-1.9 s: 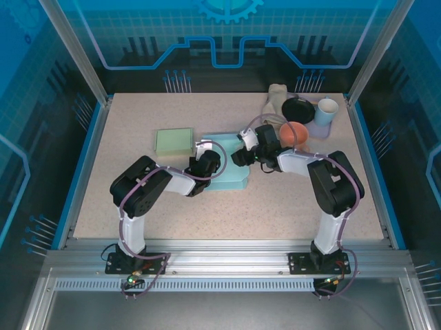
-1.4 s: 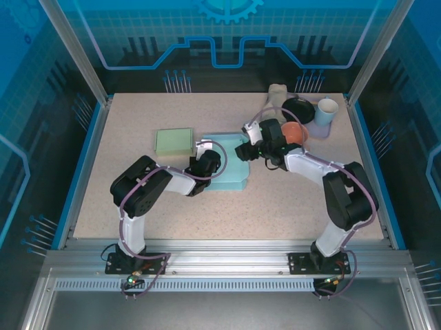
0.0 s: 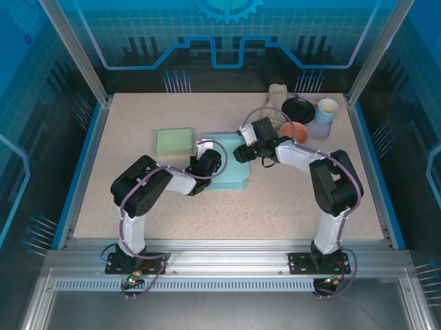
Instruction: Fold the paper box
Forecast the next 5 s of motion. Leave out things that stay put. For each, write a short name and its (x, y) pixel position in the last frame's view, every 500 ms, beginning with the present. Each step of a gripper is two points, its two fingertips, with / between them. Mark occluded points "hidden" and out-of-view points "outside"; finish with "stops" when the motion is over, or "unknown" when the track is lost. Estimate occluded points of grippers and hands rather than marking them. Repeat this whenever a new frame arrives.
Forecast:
robot's right gripper: (237, 154)/(247, 148) (235, 156)/(245, 149) (244, 147)/(256, 141) (251, 151)/(262, 147) (244, 150)/(254, 146) (239, 151)/(248, 147) (236, 148)/(244, 144) (234, 146)/(241, 142) (238, 142)/(243, 140) (238, 141)/(245, 139) (232, 142)/(238, 139)

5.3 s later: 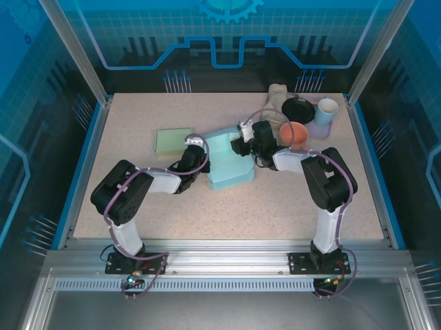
light blue paper box: (227, 158) (227, 162) (228, 160) (230, 159) (225, 162) (222, 164) (221, 163) (216, 163) (219, 160) (224, 157) (238, 145)
robot's left gripper: (203, 156)/(204, 156) (203, 158)/(205, 158) (202, 159)/(204, 159) (204, 156)/(205, 155) (195, 159)/(197, 158) (194, 160)/(195, 160) (195, 158)/(197, 158) (191, 159)/(193, 158) (192, 157)/(194, 156) (200, 148)/(202, 148) (225, 122)/(228, 125)
robot's right gripper: (233, 142)/(240, 138) (236, 144)/(241, 141) (240, 141)/(245, 139) (243, 136)/(249, 134) (230, 146)/(239, 142) (231, 152)/(238, 150) (233, 151)/(240, 148) (222, 153)/(232, 149) (229, 147)/(240, 143) (241, 138)/(255, 133) (275, 157)/(301, 151)

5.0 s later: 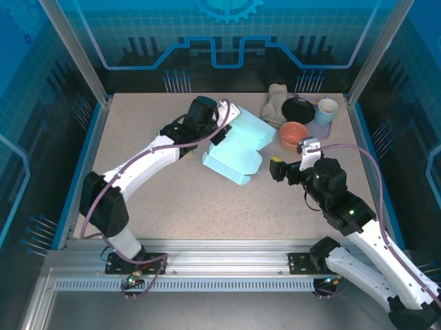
light blue paper box: (238, 145) (230, 161) (226, 173) (237, 169) (236, 169) (236, 168) (237, 169) (237, 169) (238, 169) (239, 169) (241, 163)
robot's left gripper: (225, 121)/(228, 125) (226, 154)/(225, 157) (236, 163)/(235, 165) (240, 160)/(240, 161) (241, 155)/(240, 159) (240, 156)/(239, 164) (246, 146)/(247, 155) (240, 126)/(249, 133) (210, 159)/(224, 163) (215, 163)/(221, 164) (227, 155)/(227, 155)
robot's right gripper: (275, 157)/(302, 150) (279, 163)/(305, 156) (283, 165)/(309, 159) stops

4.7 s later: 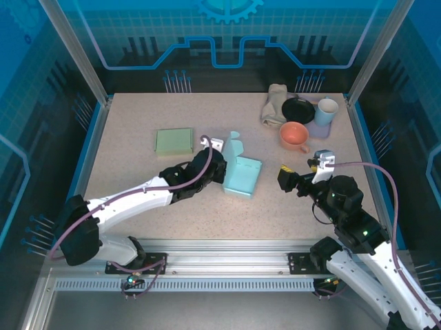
robot's left gripper: (219, 161)/(220, 161) (231, 155)/(231, 155) (235, 151)/(235, 151) (224, 148)/(224, 149) (219, 148)/(219, 148) (218, 150)/(218, 150) (218, 155)/(218, 156) (217, 162)/(217, 162) (215, 154)/(215, 154) (214, 151)/(214, 151) (214, 149)/(214, 149)
robot's right gripper: (282, 166)/(308, 161) (277, 164)/(302, 159) (268, 140)/(294, 136) (266, 149)/(287, 141) (262, 153)/(278, 142) (253, 160)/(265, 145) (250, 160)/(258, 146) (247, 170)/(249, 157) (248, 181)/(250, 153) (274, 146)/(283, 123) (294, 136)/(296, 118)

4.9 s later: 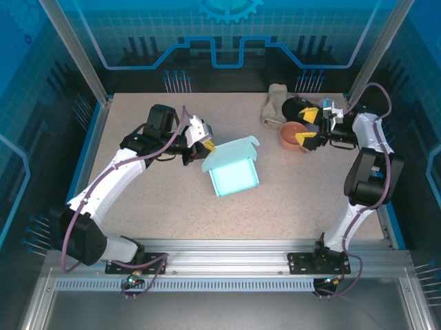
light blue paper box: (232, 166) (232, 166) (232, 166) (233, 168) (237, 173) (241, 178) (244, 183) stops
robot's left gripper: (214, 149)/(214, 149) (214, 148)/(214, 149) (213, 148)/(214, 148) (217, 149)/(217, 150) (224, 148)/(224, 148) (222, 146)/(226, 152) (216, 130)/(223, 142) (216, 128)/(224, 141) (221, 128)/(232, 139) (223, 120)/(243, 137) (229, 115)/(250, 129)
robot's right gripper: (295, 134)/(297, 116) (296, 140)/(299, 116) (297, 158)/(303, 126) (297, 153)/(302, 125) (297, 155)/(303, 126) (297, 154)/(301, 126) (298, 165)/(305, 132) (317, 155)/(335, 122) (292, 198)/(303, 161) (288, 179)/(293, 148) (308, 174)/(330, 145)

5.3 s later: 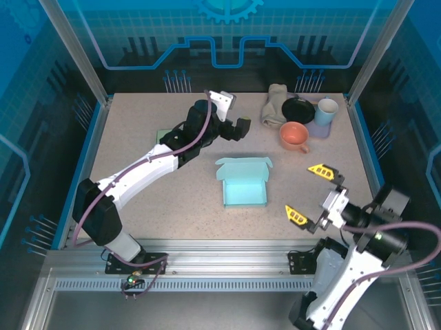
robot's left gripper: (222, 109)/(246, 120) (193, 137)/(216, 144) (138, 152)/(164, 149) (142, 162)/(165, 161) (143, 154)/(166, 153) stops
robot's right gripper: (289, 201)/(310, 168) (295, 191)/(313, 160) (294, 194)/(313, 160) (293, 196)/(312, 162) (299, 186)/(318, 154) (297, 186)/(310, 158) (293, 196)/(308, 168) (290, 200)/(303, 173) (287, 190)/(304, 169) (322, 160)/(344, 172) (314, 162)/(335, 173)

